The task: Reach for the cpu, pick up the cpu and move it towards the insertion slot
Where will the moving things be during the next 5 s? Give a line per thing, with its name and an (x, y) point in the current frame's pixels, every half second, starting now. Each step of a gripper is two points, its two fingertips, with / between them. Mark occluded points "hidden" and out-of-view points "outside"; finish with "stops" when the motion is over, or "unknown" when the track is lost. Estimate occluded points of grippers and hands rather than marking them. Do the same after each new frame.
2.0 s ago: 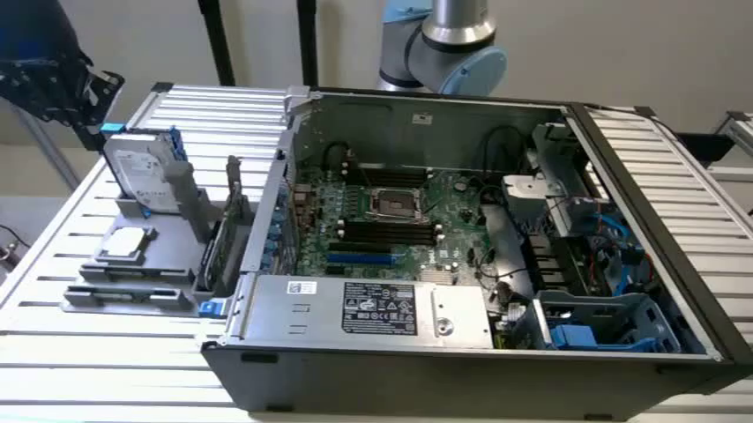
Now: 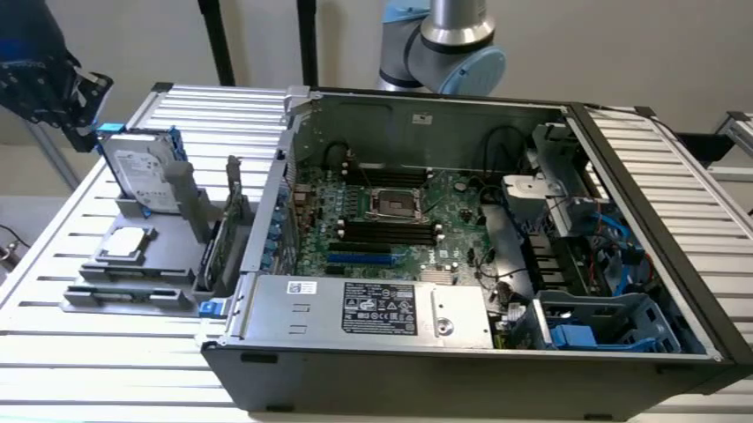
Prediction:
gripper: (88, 149)/(88, 149) (80, 154)/(80, 154) (78, 155)/(77, 155) (85, 156)/(70, 155) (93, 156)/(62, 155) (99, 160)/(60, 159) (102, 166)/(64, 165) (106, 172)/(68, 171) (108, 178)/(71, 177) (111, 184)/(74, 183) (116, 189)/(74, 188)

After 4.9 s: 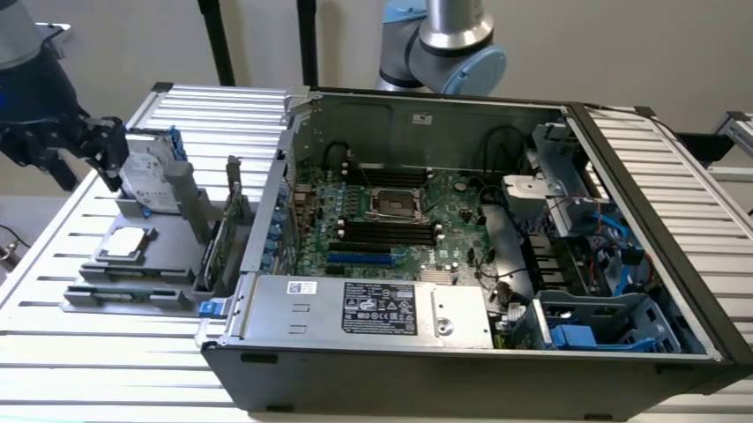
gripper: (116, 188)/(73, 187) (118, 194)/(76, 193) (121, 199)/(80, 198) (123, 204)/(83, 204) (126, 209)/(86, 209) (129, 214)/(89, 214) (131, 219)/(92, 218) (134, 223)/(95, 222) (136, 228)/(98, 227) (139, 232)/(100, 231) (141, 235)/(99, 234)

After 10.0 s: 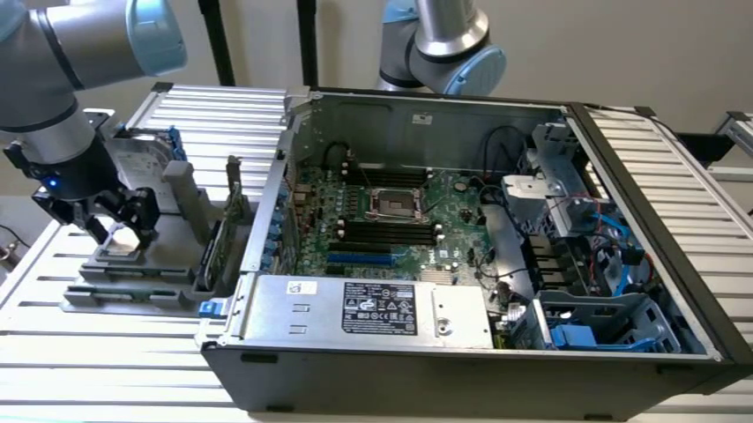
silver square CPU: (124, 242) (124, 242) (124, 242) (124, 242) (123, 241) (121, 237) (115, 226) (108, 216) (102, 205) (97, 194) (97, 181)
gripper: (147, 243)/(106, 241) (145, 243)/(109, 242) (145, 243)/(110, 242) (143, 243)/(112, 242) (143, 243)/(112, 242) (140, 239)/(109, 238) (134, 229)/(102, 228) (128, 218)/(95, 217) (123, 207)/(88, 205) (120, 195)/(84, 193) (121, 182)/(84, 180)

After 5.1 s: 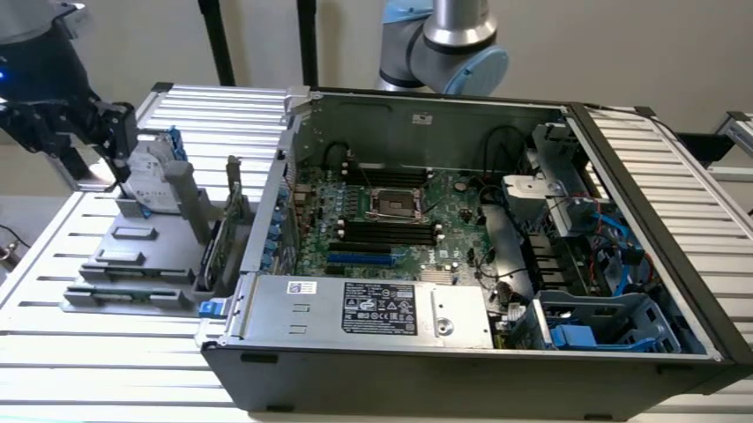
silver square CPU: (98, 179) (107, 165) (119, 155) (135, 146) (154, 140) (173, 134) (194, 132) (214, 130) (236, 130) (257, 130) (278, 130)
gripper: (123, 179)/(85, 178) (131, 166)/(92, 164) (144, 155)/(105, 153) (161, 147)/(121, 146) (179, 141)/(138, 139) (198, 136)/(158, 134) (219, 133)/(178, 131) (239, 132)/(199, 130) (260, 132)/(220, 130) (280, 132)/(240, 130) (300, 132)/(261, 130)

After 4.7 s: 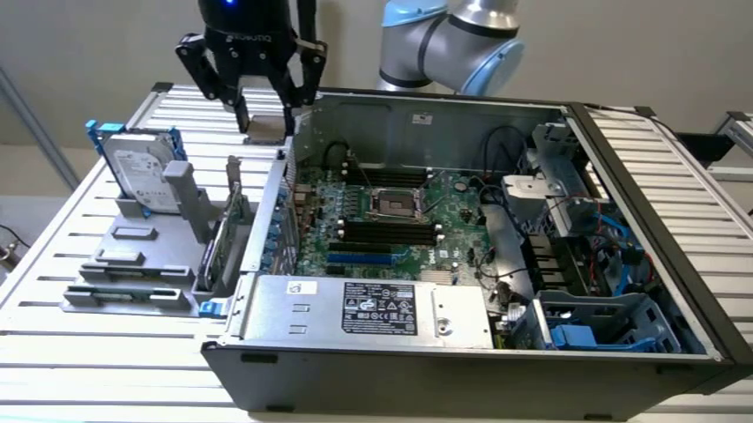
silver square CPU: (266, 130) (287, 130) (307, 130) (328, 130) (349, 129) (368, 129) (384, 127) (393, 124) (397, 122) (401, 120) (405, 118)
gripper: (288, 132)/(249, 130) (308, 132)/(269, 130) (329, 132)/(289, 130) (348, 132)/(309, 131) (368, 132)/(329, 130) (388, 132)/(349, 130) (405, 131)/(367, 129) (413, 127)/(377, 126) (418, 125)/(383, 123) (421, 122)/(386, 120) (423, 121)/(389, 120)

